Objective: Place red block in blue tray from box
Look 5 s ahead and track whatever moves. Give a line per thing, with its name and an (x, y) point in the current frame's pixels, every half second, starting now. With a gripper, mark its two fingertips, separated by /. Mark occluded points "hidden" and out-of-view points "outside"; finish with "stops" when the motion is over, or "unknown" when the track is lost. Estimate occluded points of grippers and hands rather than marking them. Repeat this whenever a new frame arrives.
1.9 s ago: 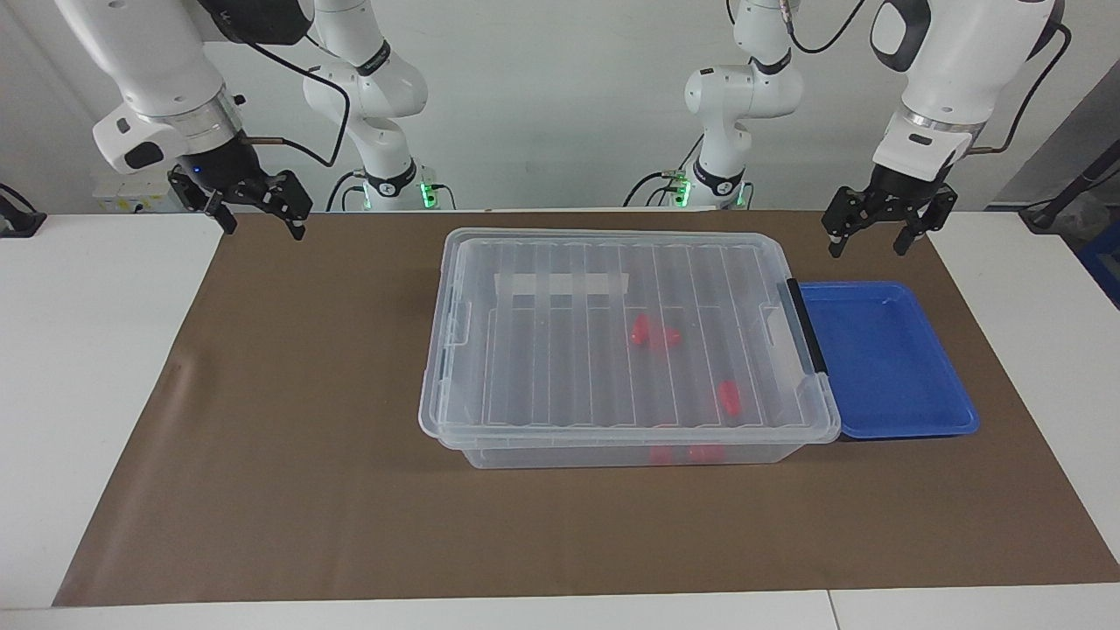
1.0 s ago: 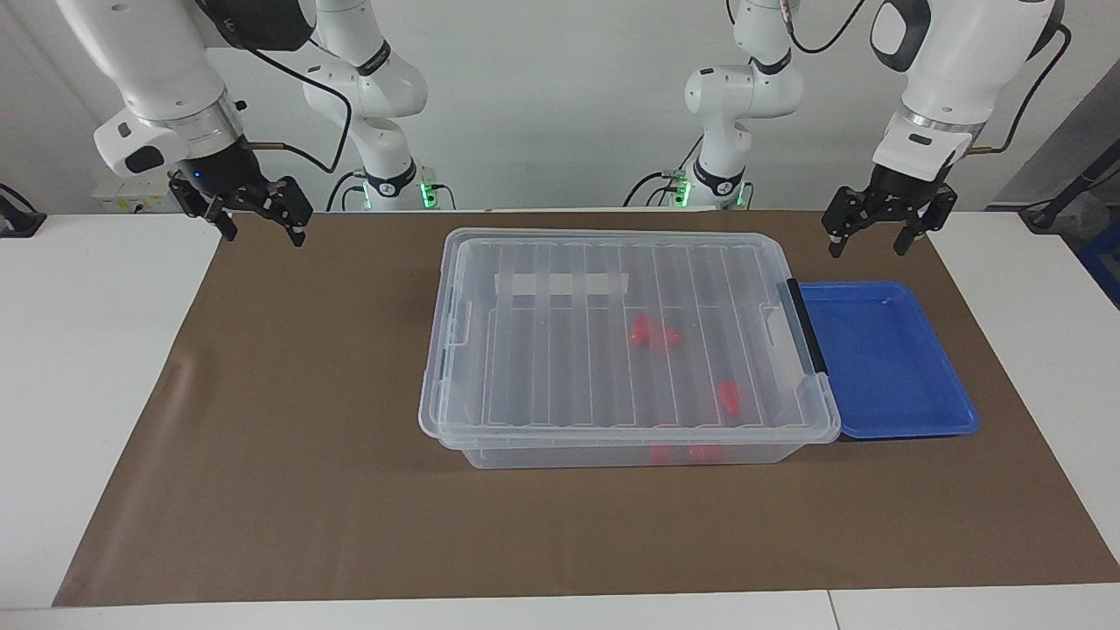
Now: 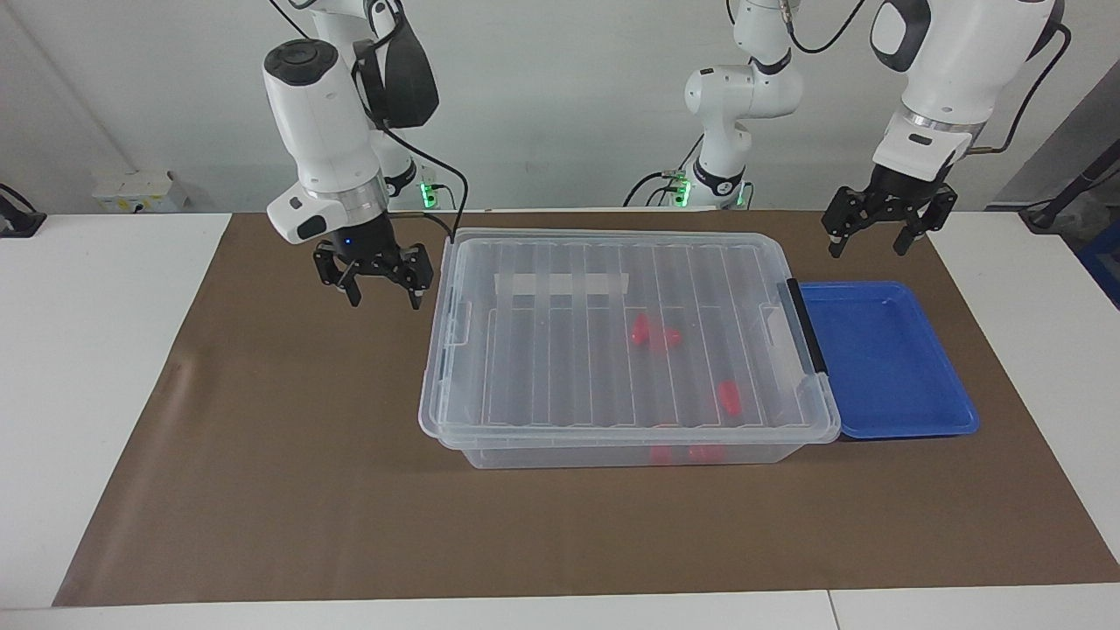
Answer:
clear plastic lid: (621, 329) (621, 329) (620, 329) (606, 329) (573, 329) (526, 329) (490, 329) (480, 329) stops
robot's left gripper: (839, 253)/(899, 250) (839, 253)/(899, 250) (839, 253)/(899, 250) (839, 253)/(899, 250) (839, 253)/(899, 250) (831, 253)/(890, 248) (787, 267)/(836, 252) (736, 303)/(785, 291) (712, 355)/(761, 344) (701, 375)/(748, 368) (706, 390)/(752, 383)
robot's right gripper: (364, 309)/(419, 312) (399, 338)/(453, 338) (393, 338)/(445, 340) (377, 338)/(431, 339) (346, 338)/(401, 337) (288, 340)/(344, 336) (256, 337)/(314, 328) (251, 335)/(308, 323) (250, 319)/(310, 310) (262, 258)/(324, 258) (254, 226)/(318, 228)

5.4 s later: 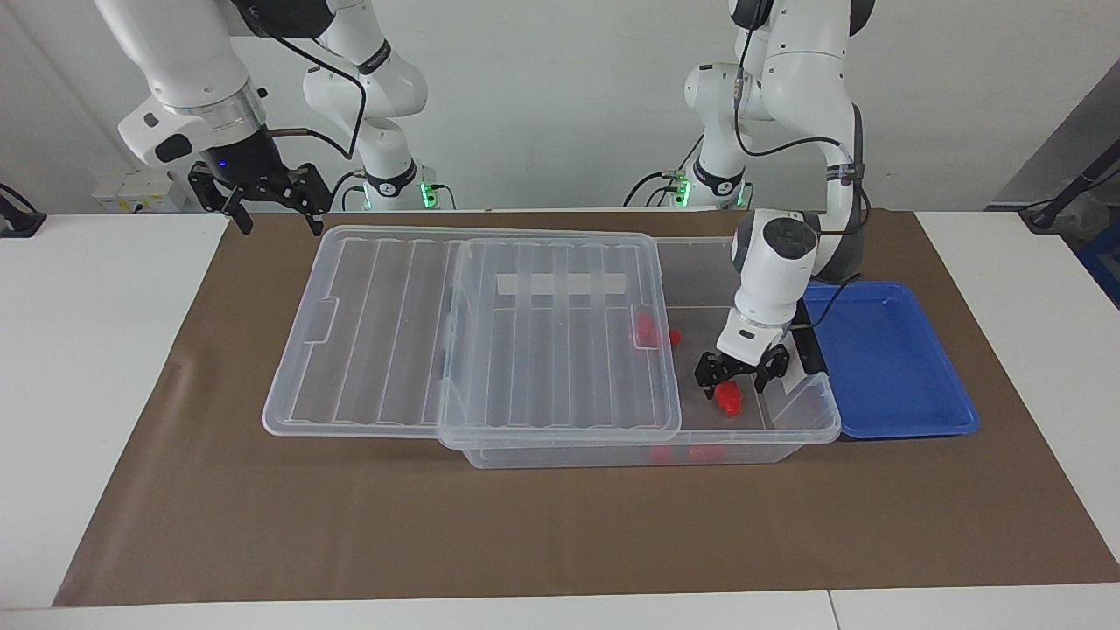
red block: (728, 397) (729, 397) (732, 395) (748, 360) (763, 328) (806, 315) (871, 331) (907, 346) (887, 360) (872, 369) (869, 369)
robot's left gripper: (710, 398)/(756, 392) (716, 403)/(744, 400) (721, 399)/(737, 397) (737, 363)/(755, 360) (755, 323)/(775, 319) (820, 311)/(841, 308) (910, 310)/(932, 311) (893, 349)/(913, 350) (874, 363)/(893, 363) (861, 373)/(878, 372) (852, 373)/(885, 371)
robot's right gripper: (251, 229)/(316, 230) (251, 228)/(315, 230) (250, 228)/(314, 230) (250, 228)/(314, 230) (248, 230)/(312, 232) (250, 266)/(283, 269) (250, 306)/(250, 306) (252, 330)/(253, 330) (262, 337)/(263, 337) (282, 337)/(283, 337) (308, 333)/(309, 333)

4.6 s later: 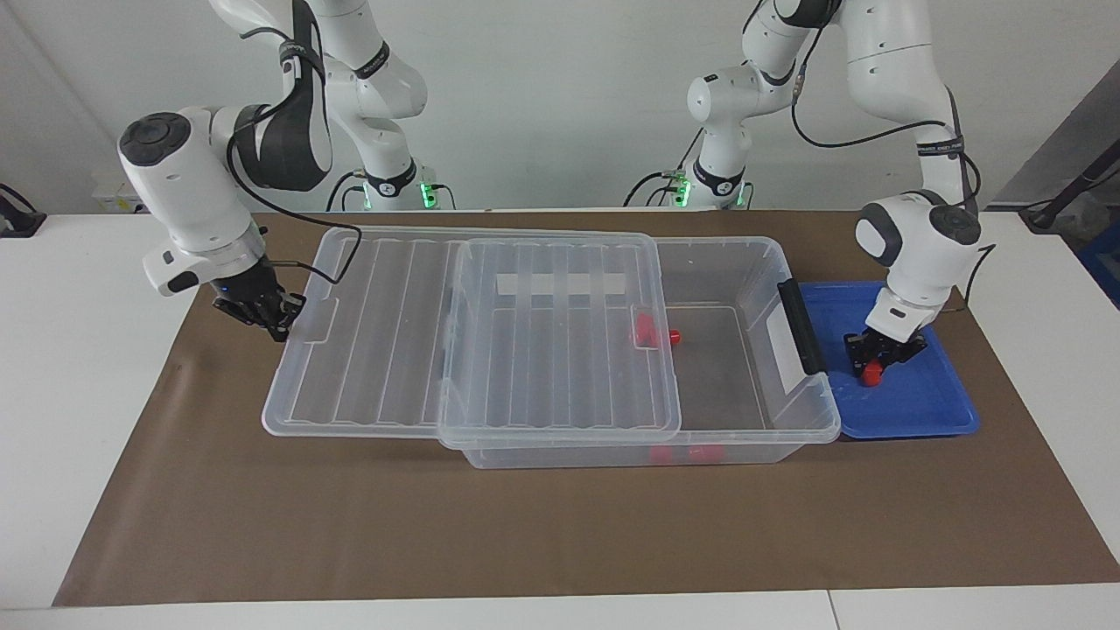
clear plastic lid: (479, 329) (510, 329) (538, 329) (577, 329) (590, 329) (614, 329) stops
robot's left gripper: (861, 373)/(878, 372) (849, 371)/(893, 369) (869, 337)/(923, 337) (832, 307)/(887, 303) (800, 290)/(856, 289) (788, 267)/(844, 265) (794, 267)/(848, 262) (804, 266)/(858, 260) stops
robot's right gripper: (288, 337)/(289, 337) (318, 332)/(318, 332) (355, 322)/(356, 322) (388, 314)/(389, 314) (413, 308)/(413, 308) (427, 302)/(428, 302) (433, 299)/(433, 299) (431, 297)/(432, 297) (357, 296)/(393, 292) (274, 283)/(335, 281) (238, 249)/(304, 250)

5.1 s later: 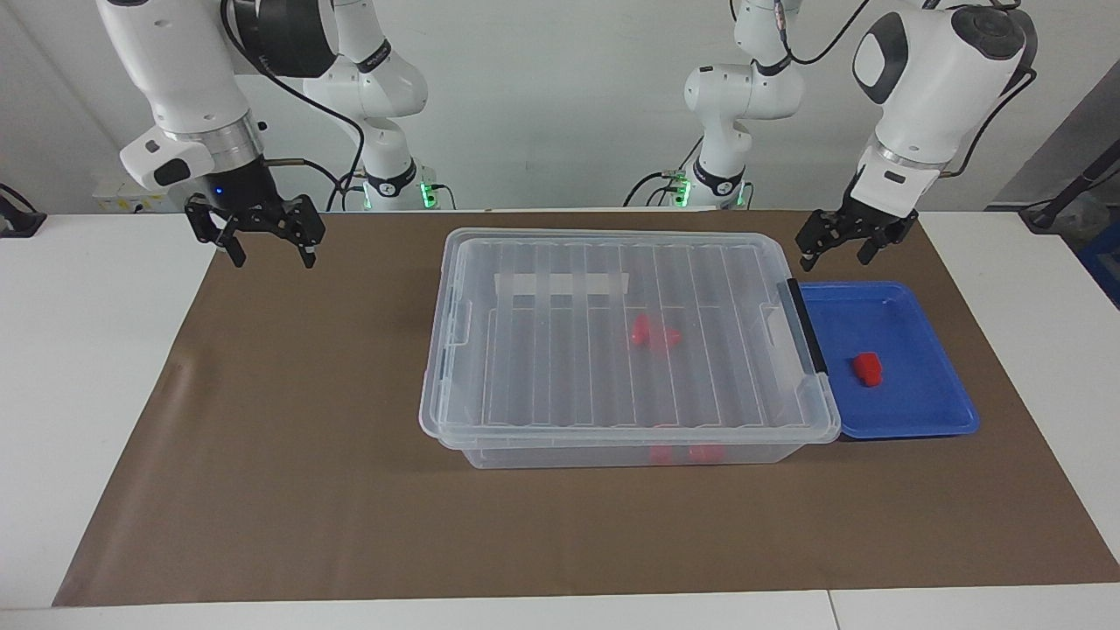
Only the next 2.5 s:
robot's right gripper: (238, 245)/(304, 246) (239, 225)/(305, 227) stops

